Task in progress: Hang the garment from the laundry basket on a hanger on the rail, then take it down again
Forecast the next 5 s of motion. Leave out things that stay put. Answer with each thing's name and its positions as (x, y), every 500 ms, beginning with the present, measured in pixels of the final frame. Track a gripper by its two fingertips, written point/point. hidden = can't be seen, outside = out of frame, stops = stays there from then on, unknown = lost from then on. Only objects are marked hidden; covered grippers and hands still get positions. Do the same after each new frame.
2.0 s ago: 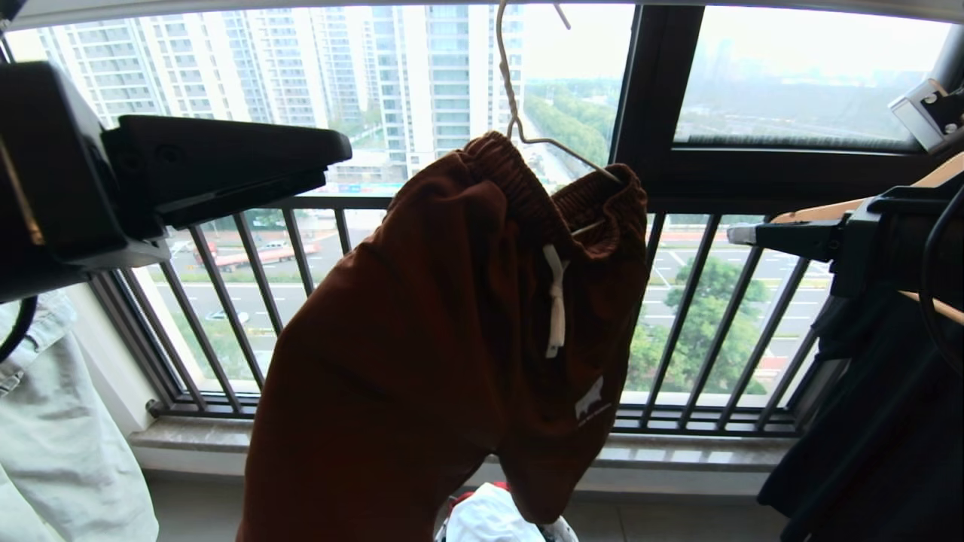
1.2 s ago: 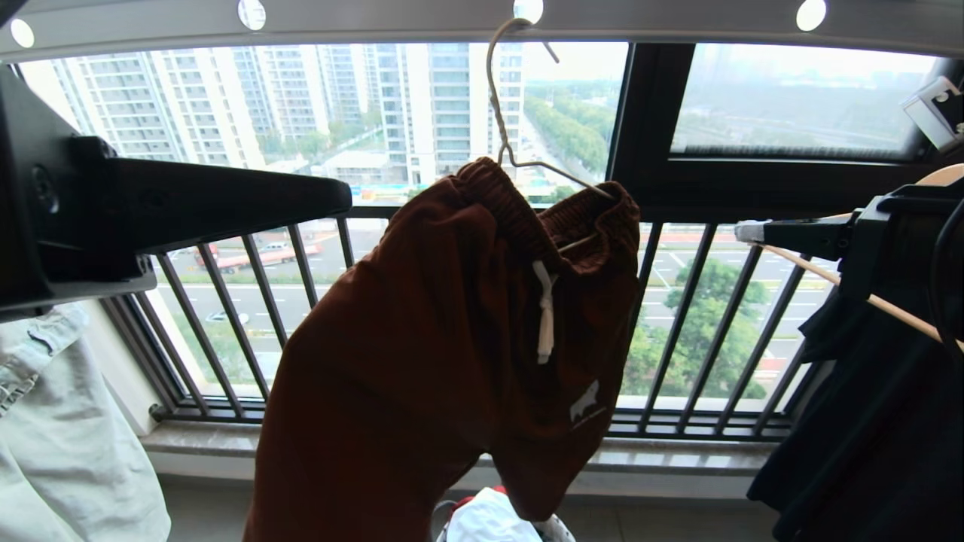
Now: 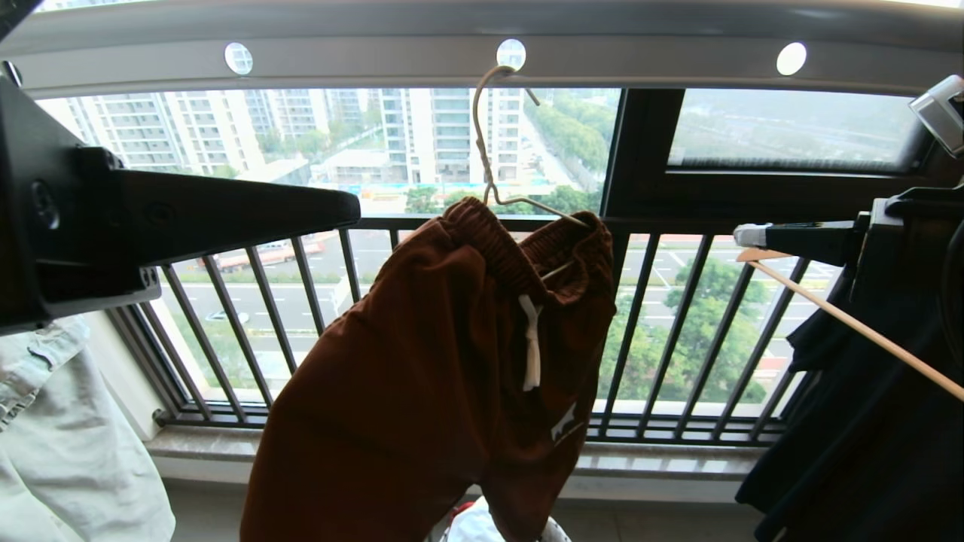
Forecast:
brown drawstring shorts: (434, 391) (447, 391) (459, 391) (456, 391) (452, 384) (440, 388) (436, 389) (407, 391) stops
white wire hanger: (473, 244) (483, 244) (494, 244) (492, 244) (487, 241) (477, 241) (475, 241) (460, 244) stops
robot's left gripper: (353, 195)/(355, 194) (362, 197)/(364, 195) (357, 195)/(359, 194) (328, 174)/(329, 171) (287, 150)/(288, 147) (263, 135)/(262, 132) (259, 137)/(258, 135) (278, 162)/(279, 160) (281, 325)/(283, 326) (194, 400)/(218, 437) (240, 399)/(302, 453)
robot's right gripper: (742, 237)/(742, 237) (726, 241)/(733, 233) (676, 210)/(688, 195) (556, 172)/(596, 156) (464, 148)/(524, 132) (430, 141)/(493, 126) (442, 153)/(471, 145) (462, 158)/(467, 156) (466, 155)/(471, 153) stops

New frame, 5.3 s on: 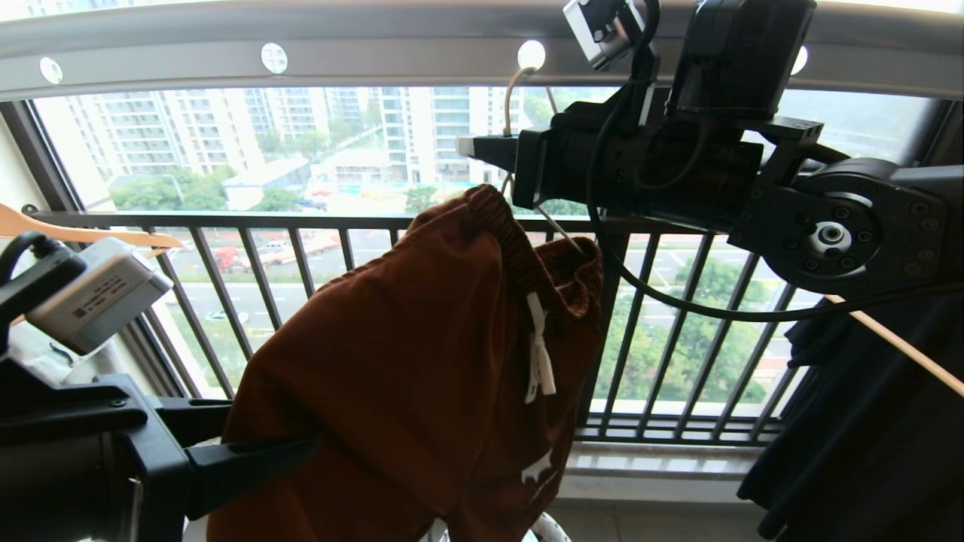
brown drawstring shorts: (410, 391) (404, 392) (404, 406) (402, 408) (404, 407) (411, 402) (418, 397) (433, 390) (480, 377) (446, 403) (469, 399)
white wire hanger: (462, 244) (462, 244) (462, 241) (462, 241) (462, 241) (462, 241) (462, 241) (469, 241) (490, 245) (490, 256) (494, 257)
robot's left gripper: (282, 401)/(320, 431) (277, 435)/(282, 440) (236, 522)/(240, 527) outside outside (169, 530)/outside (131, 499)/outside (142, 520)/(143, 524) (134, 521)/(135, 524) (130, 528)/(131, 532) (117, 540)/outside
robot's right gripper: (464, 147)/(469, 146) (466, 147)/(470, 146) (468, 149)/(473, 148) (469, 148)/(474, 147) (469, 147)/(474, 146) (469, 147)/(474, 146) (468, 151)/(473, 150) (461, 164)/(478, 159) (463, 195)/(505, 179) (561, 214)/(608, 184) (865, 259)/(867, 239)

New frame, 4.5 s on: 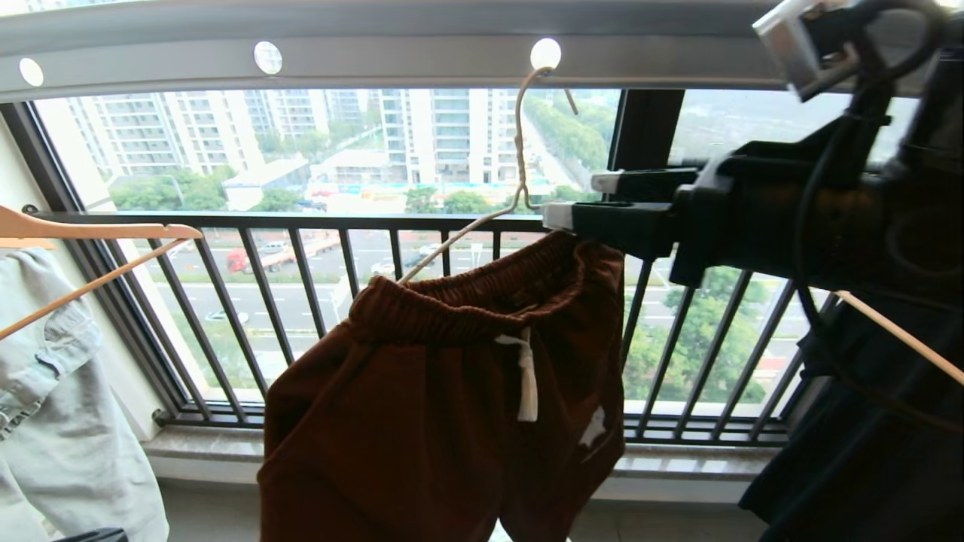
brown drawstring shorts: (444, 403) (468, 400) (473, 384) (463, 381) (458, 378) (469, 375) (475, 391) (481, 393) (476, 390) (469, 389) (482, 378)
robot's left gripper: (129, 528)/(130, 531) outside (46, 512)/(49, 513) outside outside outside outside stops
robot's right gripper: (550, 214)/(597, 185) (846, 256)/(847, 232) outside outside outside outside stops

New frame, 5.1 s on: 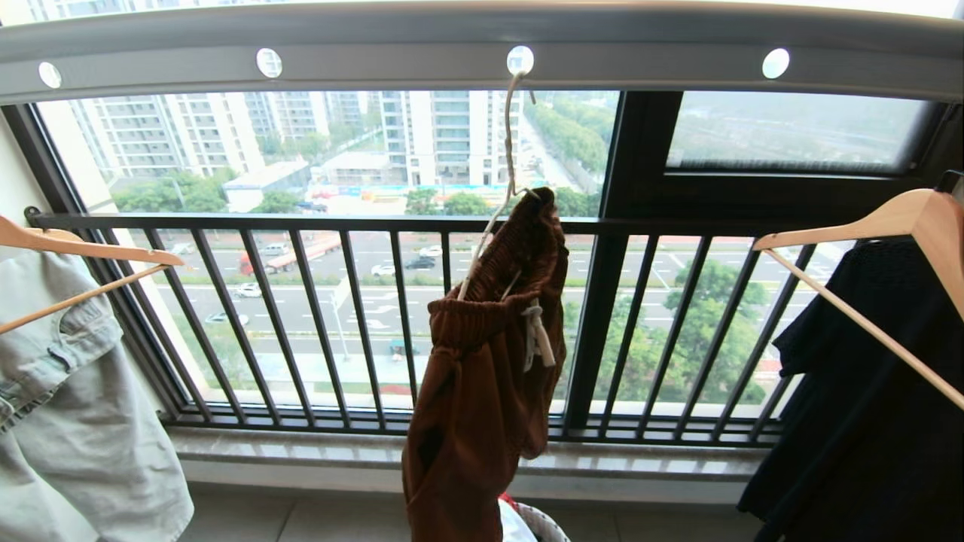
brown drawstring shorts: (485, 376) (489, 386) (488, 394) (486, 386) (472, 383) (477, 379) (488, 376) (490, 374) (484, 367) (474, 358) (462, 358)
white wire hanger: (502, 241) (507, 248) (506, 254) (502, 249) (493, 245) (496, 242) (504, 239) (507, 233) (494, 227) (486, 221) (472, 212)
robot's left gripper: outside outside outside (173, 276)/(175, 277) (384, 191)/(393, 193) (435, 175)/(499, 187) (470, 157)/(554, 169) (484, 177)/(562, 192) (508, 187)/(520, 189) (508, 179)/(514, 180) (497, 172)/(503, 173)

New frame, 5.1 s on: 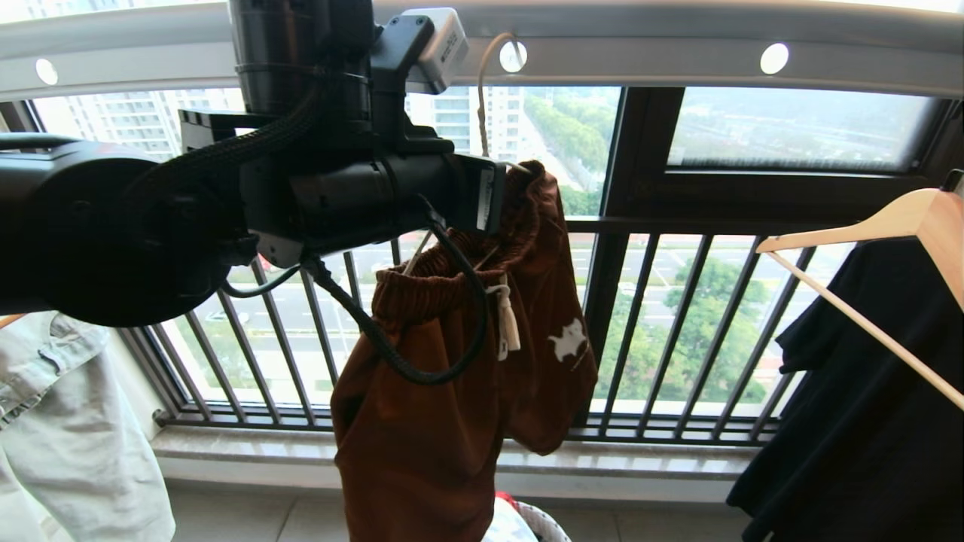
brown drawstring shorts: (459, 358) (415, 328) (422, 399) (449, 490) (464, 485) (453, 458) (445, 452) (450, 454) (446, 450) (440, 447) (435, 445)
white wire hanger: (468, 209) (424, 156) (414, 233) (437, 369) (463, 379) (459, 368) (450, 361) (449, 359) (449, 355) stops
robot's left gripper: (492, 165)/(498, 166) (469, 106)/(476, 107) (457, 191)/(464, 192) (484, 355)/(489, 359) (499, 349)/(504, 352) (482, 338)/(486, 340) (470, 332)/(474, 333) (469, 331)/(473, 333) (470, 325)/(474, 327) (467, 318)/(471, 320) (466, 316)/(469, 317)
robot's right gripper: outside outside outside outside outside outside outside outside (722, 369)/(723, 369) (572, 316)/(573, 316) (518, 329)/(530, 326)

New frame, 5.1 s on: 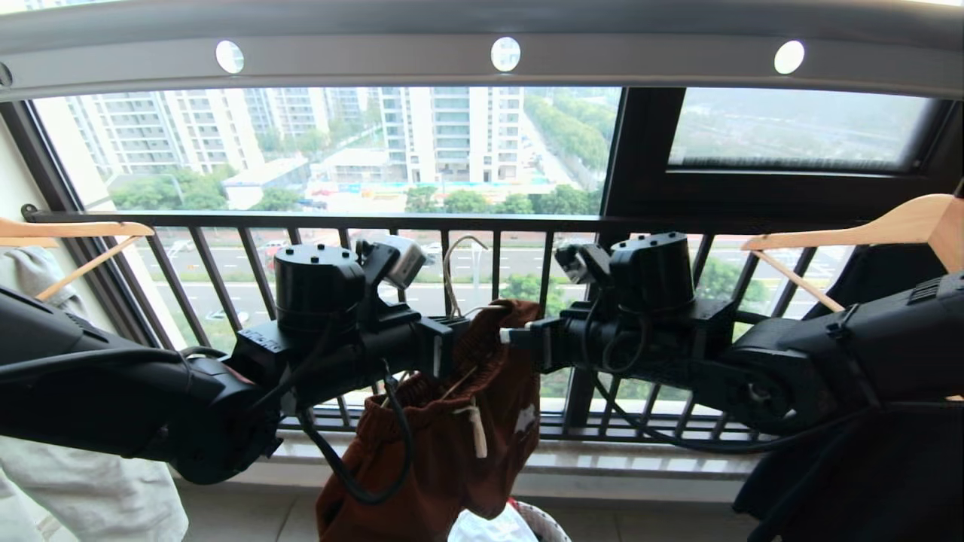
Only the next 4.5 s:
brown drawstring shorts: (434, 444) (440, 441) (440, 437) (446, 433) (453, 428) (460, 424) (468, 425) (465, 446) (493, 456) (512, 467)
white wire hanger: (449, 348) (449, 344) (449, 337) (452, 338) (456, 338) (460, 339) (463, 337) (465, 332) (465, 316) (462, 318)
robot's left gripper: (466, 315)/(470, 316) (465, 312)/(469, 313) (463, 306)/(467, 308) (462, 304)/(466, 305) (460, 311)/(464, 313) (461, 317)/(464, 319) (468, 322)/(472, 324) (470, 310)/(474, 312) (469, 290)/(473, 292) (460, 290)/(464, 292)
robot's right gripper: (505, 336)/(527, 330) (488, 341)/(536, 330) (491, 332)/(531, 324) (522, 322)/(524, 321) (560, 288)/(562, 288) (580, 279)/(582, 279) (577, 284)/(579, 284) (529, 324)/(532, 324) (496, 344)/(498, 344) (503, 361)/(505, 361)

